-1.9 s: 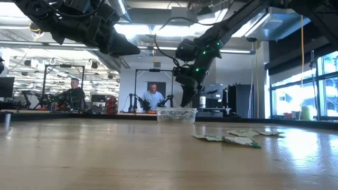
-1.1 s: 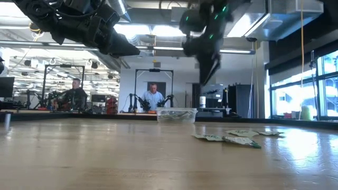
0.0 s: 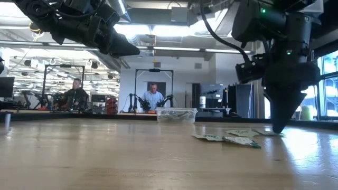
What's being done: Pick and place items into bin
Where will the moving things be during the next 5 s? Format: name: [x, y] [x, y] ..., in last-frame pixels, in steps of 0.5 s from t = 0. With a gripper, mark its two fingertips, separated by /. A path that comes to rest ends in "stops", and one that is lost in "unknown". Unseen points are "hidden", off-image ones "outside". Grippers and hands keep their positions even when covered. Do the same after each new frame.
green and white sachet: [268, 132] [269, 129] [238, 107] [199, 80] [184, 89] [185, 102] [183, 106] [181, 113] stops
robot's right gripper: [277, 131]/[276, 131] [277, 134]/[277, 134] [228, 91]/[228, 91] [186, 59]/[186, 59] [187, 96]/[187, 96] [187, 104]/[188, 104] [187, 104]/[189, 104] [207, 83]/[206, 85] [233, 106]/[230, 106] [239, 131]/[237, 129] [240, 132]/[240, 132]

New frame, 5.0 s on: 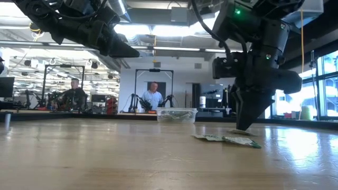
green and white sachet: [242, 132] [199, 87] [184, 87] [181, 102] [180, 112] stops
green and white sachet: [209, 137] [209, 137] [209, 137] [209, 137] [209, 137] [209, 137] [209, 137] [209, 137] [208, 137] [202, 120] [193, 95]
robot's right gripper: [240, 132]/[240, 132] [198, 86]/[198, 86] [181, 77]/[181, 77] [183, 106]/[183, 106] [183, 104]/[185, 103] [185, 73]/[184, 76] [199, 92]/[195, 93] [203, 114]/[198, 113] [205, 137]/[201, 135] [202, 133]/[202, 133] [190, 95]/[190, 95]

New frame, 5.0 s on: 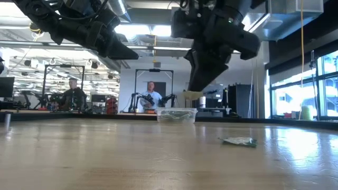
green and white sachet: [193, 95] [180, 78] [182, 94] [184, 111] [183, 113] stops
green and white sachet: [239, 141] [239, 141] [239, 141] [239, 141] [239, 141] [239, 141] [238, 142] [234, 141] [209, 95] [186, 70] [178, 84]
robot's left gripper: [138, 58]/[137, 57] [138, 57]/[137, 56] [138, 57]/[138, 56] [138, 57]/[138, 56] [138, 57]/[137, 56] [138, 57]/[137, 56] [138, 58]/[137, 57] [138, 58]/[137, 57] [138, 58]/[137, 57] [138, 56]/[137, 55] [122, 20]/[121, 19]
robot's right gripper: [190, 95]/[190, 95] [181, 77]/[181, 77] [183, 97]/[183, 97] [185, 108]/[186, 107] [191, 83]/[192, 85] [207, 93]/[201, 94] [230, 112]/[221, 111] [233, 146]/[226, 143] [216, 106]/[215, 106] [168, 47]/[168, 47] [174, 87]/[174, 87]

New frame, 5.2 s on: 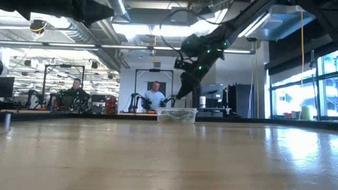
green and white sachet: [178, 99] [177, 111] stops
robot's left gripper: [115, 15]/[114, 14] [105, 11]/[105, 9] [97, 16]/[97, 14] [92, 21]/[91, 19] [93, 30]/[93, 28] [95, 40]/[95, 39] [95, 41]/[95, 39] [96, 45]/[96, 44] stops
robot's right gripper: [176, 98]/[176, 98] [176, 104]/[176, 104] [176, 96]/[177, 96] [189, 45]/[190, 47] [233, 30]/[232, 34] [251, 39]/[249, 43] [262, 39]/[260, 44] [265, 41]/[262, 45] [263, 48]/[260, 52] [259, 53]/[258, 56] [259, 54]/[258, 57]

